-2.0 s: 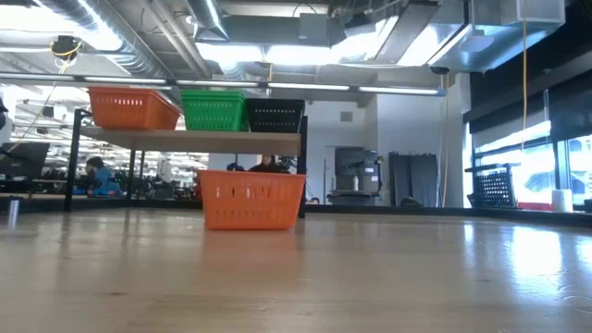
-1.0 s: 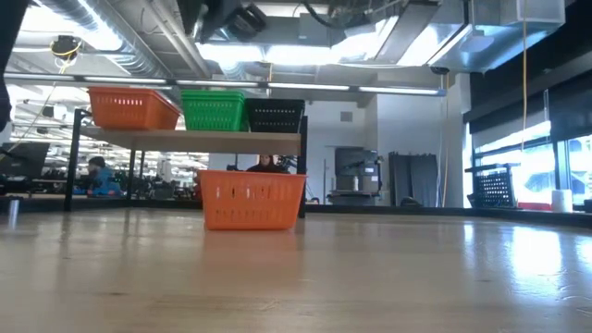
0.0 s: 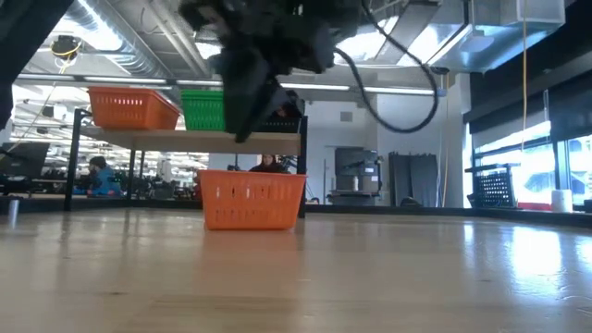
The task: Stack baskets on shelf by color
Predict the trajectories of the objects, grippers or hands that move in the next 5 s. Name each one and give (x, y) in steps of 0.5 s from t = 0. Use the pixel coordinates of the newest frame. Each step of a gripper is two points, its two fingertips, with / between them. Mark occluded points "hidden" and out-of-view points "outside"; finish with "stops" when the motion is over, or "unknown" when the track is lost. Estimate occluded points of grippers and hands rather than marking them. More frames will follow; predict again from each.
orange perforated plastic basket: (252, 199) (252, 199) (252, 199) (252, 199) (253, 199) (256, 199) (259, 198) (263, 174) (273, 71) (261, 29) (244, 2)
robot's left gripper: (236, 140)/(227, 133) (263, 155)/(261, 148) (265, 167)/(264, 163) (271, 169)/(270, 166) (258, 196)/(257, 194) (268, 203)/(267, 202) (266, 214)/(266, 213) (260, 196)/(260, 196) (257, 37)/(257, 37) outside outside

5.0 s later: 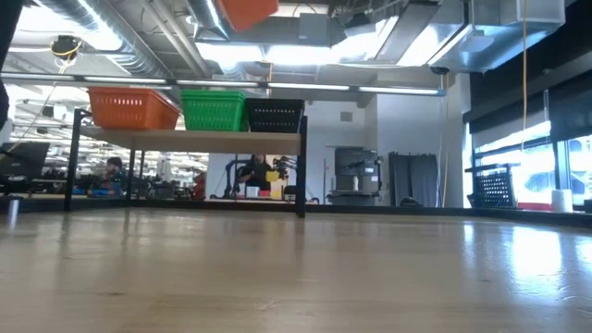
orange perforated plastic basket: (244, 2) (193, 11) (151, 48) (138, 72) (135, 78) (139, 81) (138, 86) (137, 91) (137, 100) (137, 105) (137, 105)
robot's left gripper: outside (211, 2)/(211, 2) (151, 46)/(151, 46) (129, 78)/(129, 78) (130, 81)/(130, 81) (135, 81)/(135, 81) (136, 83)/(136, 83) (136, 84)/(134, 83) (137, 83)/(134, 83) (157, 48)/(156, 48) outside

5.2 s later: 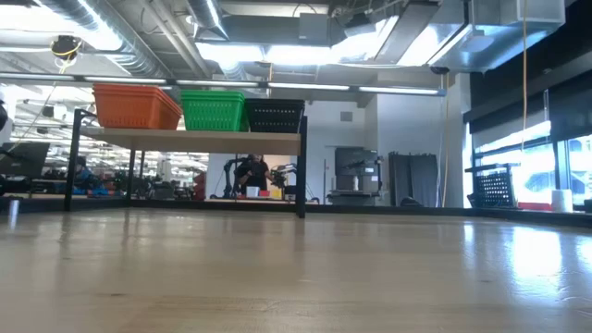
robot's left gripper: outside outside outside outside outside (157, 43)/(157, 43) (166, 78)/(166, 78) (156, 75)/(156, 75) (160, 96)/(160, 96) stops
robot's right gripper: outside outside outside outside outside (485, 7)/(485, 7) (469, 51)/(469, 51) (467, 73)/(467, 73) (466, 87)/(466, 88) stops

